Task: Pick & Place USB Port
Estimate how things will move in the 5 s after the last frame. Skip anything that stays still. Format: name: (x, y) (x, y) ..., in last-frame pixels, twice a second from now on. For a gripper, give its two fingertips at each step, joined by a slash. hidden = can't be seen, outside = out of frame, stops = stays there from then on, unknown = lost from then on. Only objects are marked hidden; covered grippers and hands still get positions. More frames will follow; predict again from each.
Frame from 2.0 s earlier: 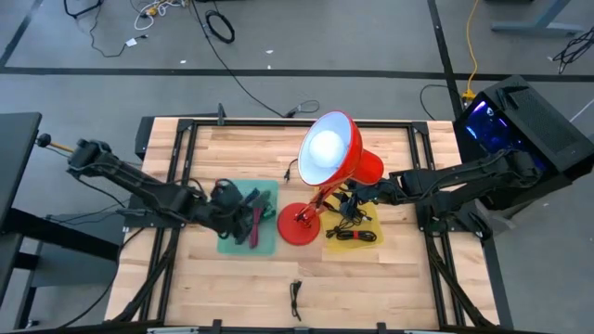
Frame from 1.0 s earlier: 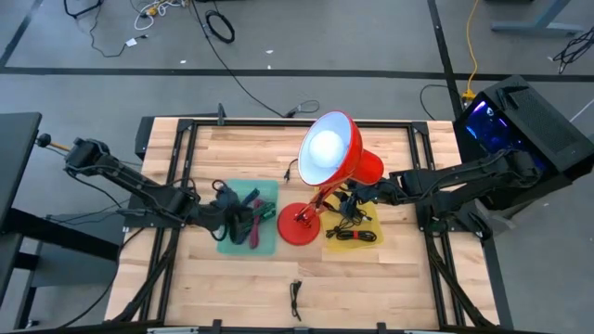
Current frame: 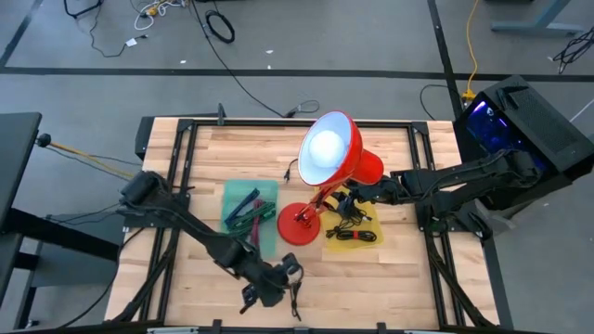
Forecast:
black bundled USB cable: (295, 300) (295, 300) (295, 300) (297, 299) (300, 298) (294, 269) (283, 221) (275, 183) hidden hidden hidden
robot's left gripper: (290, 287)/(285, 291) (296, 293)/(291, 297) (299, 293)/(293, 296) (296, 291)/(292, 294) (294, 297)/(294, 297) (288, 276)/(288, 277) (271, 223)/(271, 223) (275, 180)/(275, 180) (297, 170)/(297, 171) (315, 173)/(315, 173) (313, 166)/(314, 168)
robot's right gripper: (327, 191)/(334, 178) (327, 192)/(334, 178) (325, 194)/(331, 180) (323, 197)/(329, 183) (323, 197)/(329, 183) (325, 193)/(331, 179) (324, 191)/(330, 177) (315, 178)/(322, 164) (310, 171)/(316, 156) (314, 165)/(316, 159) (318, 162)/(319, 161)

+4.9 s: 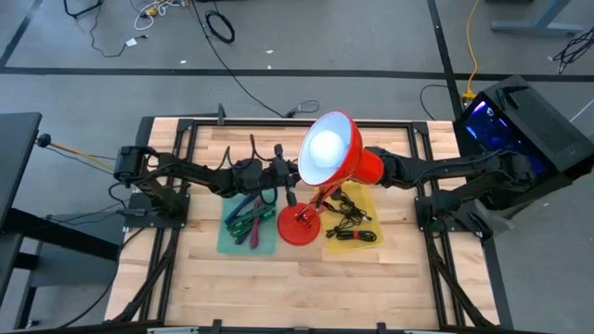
black bundled USB cable: hidden hidden (342, 210) (340, 218) (338, 224) stops
robot's left gripper: (313, 167)/(314, 169) (306, 161)/(307, 165) (276, 170)/(277, 173) (258, 179)/(259, 183) (258, 187)/(259, 191) (250, 196)/(251, 199) (238, 187)/(239, 189) (241, 188)/(241, 189) (241, 190)/(241, 191) (226, 177)/(226, 178) (214, 171)/(214, 172)
robot's right gripper: (316, 162)/(316, 161) (337, 175)/(338, 174) (348, 201)/(348, 200) (342, 212)/(345, 205) (344, 188)/(350, 177) (349, 187)/(355, 175) (366, 184)/(369, 171) (365, 177)/(371, 166) (365, 177)/(371, 166) (391, 159)/(394, 150) (406, 149)/(409, 141)

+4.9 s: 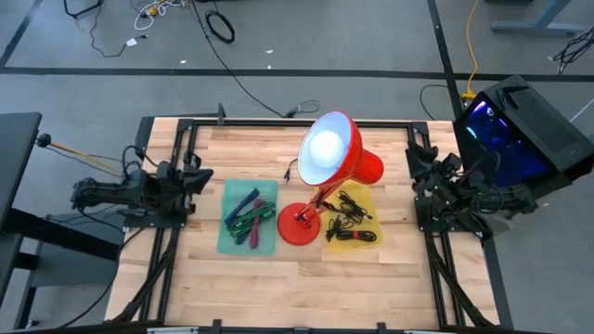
robot's left gripper: (213, 171)/(213, 172) (214, 169)/(214, 171) (215, 170)/(215, 171) (215, 168)/(215, 169) (214, 161)/(214, 162) (214, 160)/(214, 161) (215, 161)/(215, 162) (227, 200)/(227, 201) (225, 206)/(225, 207) stops
robot's right gripper: (406, 150)/(408, 142) (406, 145)/(410, 138) (405, 145)/(409, 138) (385, 165)/(392, 152) (373, 187)/(376, 173) stops

